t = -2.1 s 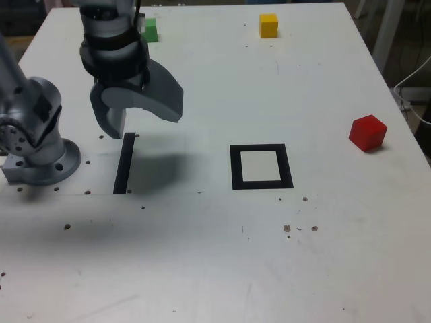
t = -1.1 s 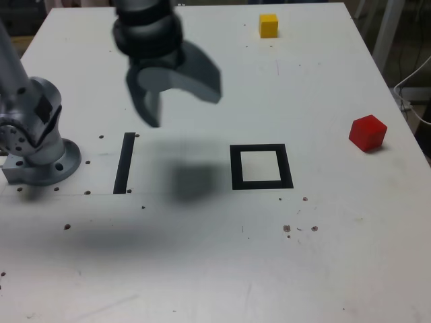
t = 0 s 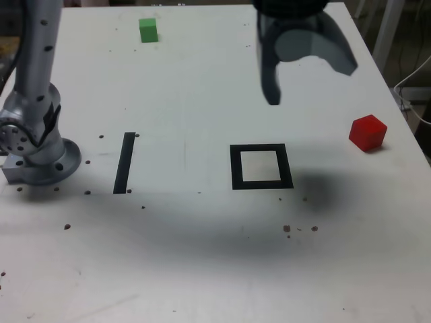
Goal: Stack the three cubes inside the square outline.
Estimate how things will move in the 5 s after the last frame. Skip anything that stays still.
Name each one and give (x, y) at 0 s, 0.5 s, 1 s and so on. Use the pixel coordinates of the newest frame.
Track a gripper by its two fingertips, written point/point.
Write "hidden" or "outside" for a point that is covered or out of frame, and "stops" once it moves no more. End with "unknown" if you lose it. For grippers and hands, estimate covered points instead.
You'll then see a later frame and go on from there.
red cube: (368, 133) (368, 133) (368, 133) (368, 133) (368, 133) (368, 133) (368, 133) (363, 132) (360, 130) (358, 126) (346, 122)
gripper: (345, 89)/(277, 93) (378, 91)/(314, 97) (396, 96)/(336, 102) (406, 107)/(348, 113) (395, 121)/(341, 126) (390, 133)/(340, 136) (386, 138)/(342, 142) (378, 140)/(342, 142) (370, 140)/(341, 142) (363, 133)/(344, 135) (356, 131)/(336, 132)

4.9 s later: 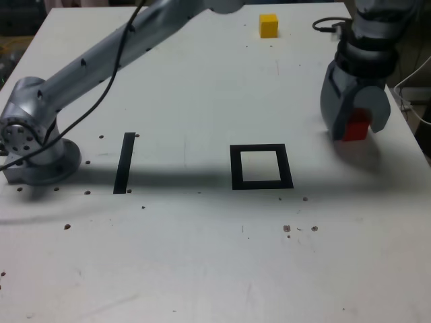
red cube: (355, 124) (312, 114) (274, 134) (237, 145) (259, 146) (261, 156) stops
gripper: (360, 132)/(341, 133) (319, 123)/(298, 122) (294, 140)/(274, 141) (245, 152)/(225, 150) (269, 154)/(248, 153) (272, 163)/(250, 163) (297, 162)/(242, 160) (297, 147)/(241, 144) (297, 120)/(241, 115) (293, 59)/(239, 58) (288, 31)/(239, 33)

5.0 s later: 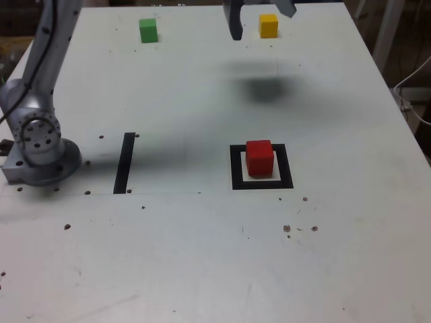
gripper: (288, 31)/(239, 33) (294, 11)/(248, 16) (292, 9)/(249, 15) (293, 16)/(252, 20) (297, 20)/(257, 25) (297, 25)/(258, 30) (298, 32)/(260, 37) (295, 36)/(261, 40) (292, 36)/(259, 40) (288, 37)/(258, 41) (282, 38)/(259, 41)

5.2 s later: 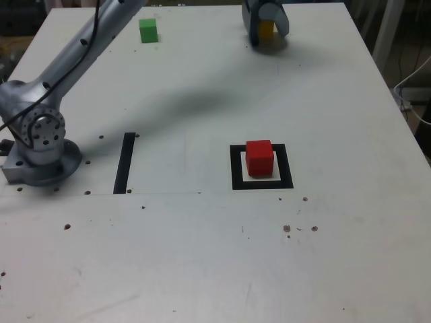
yellow cube: (265, 26) (266, 25) (268, 21) (268, 18) (269, 19) (268, 31) (256, 60) (256, 99) (256, 131) (263, 131) (261, 134)
gripper: (281, 39)/(259, 42) (273, 38)/(262, 40) (272, 38)/(262, 39) (284, 14)/(273, 16) (277, 32)/(265, 32) (275, 46)/(262, 45) (265, 76)/(250, 76) (263, 123)/(246, 122) (268, 152)/(251, 151) (273, 149)/(257, 149) (268, 152)/(252, 152)

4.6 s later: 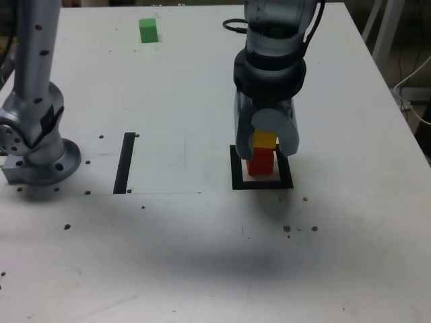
gripper: (272, 149)/(256, 148) (267, 153)/(251, 153) (296, 157)/(251, 156) (305, 158)/(243, 155) (295, 133)/(231, 131) (274, 106)/(212, 102) (233, 54)/(181, 52) (203, 21)/(156, 23) outside/(149, 2) outside (172, 16)/(136, 18)

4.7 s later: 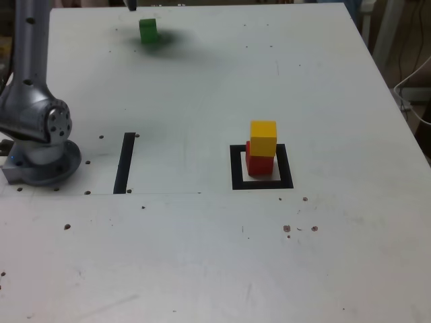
green cube: (148, 30) (150, 29) (152, 28) (152, 30) (155, 30) (156, 30) (158, 27) (162, 21) (175, 22) (201, 31) (218, 50)
gripper: (169, 0)/(132, 5) (172, 19)/(137, 22) (169, 28)/(135, 29) (169, 26)/(135, 27) (177, 38)/(146, 41) (173, 38)/(147, 41) (166, 37)/(147, 39) (165, 37)/(147, 39) (188, 24)/(171, 25) (224, 38)/(203, 39) (234, 62)/(211, 61)

